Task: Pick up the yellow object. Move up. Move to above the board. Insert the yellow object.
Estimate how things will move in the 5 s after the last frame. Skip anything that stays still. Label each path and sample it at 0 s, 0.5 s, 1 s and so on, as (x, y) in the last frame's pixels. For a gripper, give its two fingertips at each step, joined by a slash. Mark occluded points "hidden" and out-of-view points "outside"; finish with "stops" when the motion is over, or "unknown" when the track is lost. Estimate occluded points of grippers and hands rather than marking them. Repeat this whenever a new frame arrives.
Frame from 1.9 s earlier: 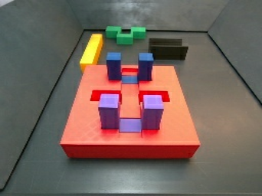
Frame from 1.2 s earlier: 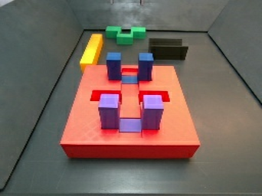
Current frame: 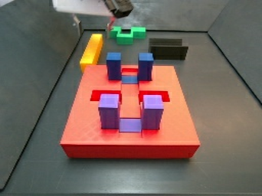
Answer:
long yellow bar: (92, 52) (92, 52) (92, 52) (92, 52) (92, 52) (91, 52) (89, 53) (86, 53) (86, 51) (82, 26) (71, 2)
gripper: (107, 37)/(81, 35) (108, 43)/(82, 42) (105, 48)/(80, 46) (102, 51)/(78, 49) (102, 51)/(78, 49) (96, 54)/(82, 53) (94, 54)/(83, 53) (93, 53)/(82, 52) (93, 52)/(82, 51) (90, 36)/(79, 36) outside

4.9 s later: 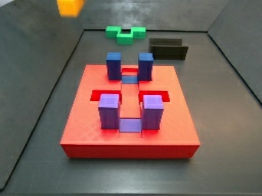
long yellow bar: (71, 2) hidden hidden hidden hidden (157, 31) (153, 49) (136, 68) (126, 74) (132, 75) (136, 76)
gripper: outside outside outside outside outside (161, 9)/(137, 8) (163, 53)/(142, 52) (144, 66)/(125, 64) (137, 72)/(118, 69) (143, 71)/(124, 69) (146, 73)/(127, 70)

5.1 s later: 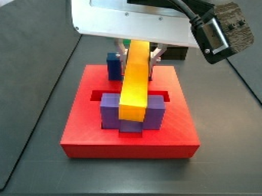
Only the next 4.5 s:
long yellow bar: (136, 77) (139, 74) (138, 77) (136, 83) (135, 90) (134, 95) (133, 96) (133, 96) (133, 98) (133, 99)
gripper: (146, 73)/(127, 70) (147, 70)/(127, 69) (144, 71)/(125, 70) (141, 76)/(122, 75) (142, 83)/(123, 82) (141, 91)/(123, 88) (140, 89)/(123, 87) (139, 93)/(122, 90) (139, 93)/(122, 90) (139, 95)/(122, 93)

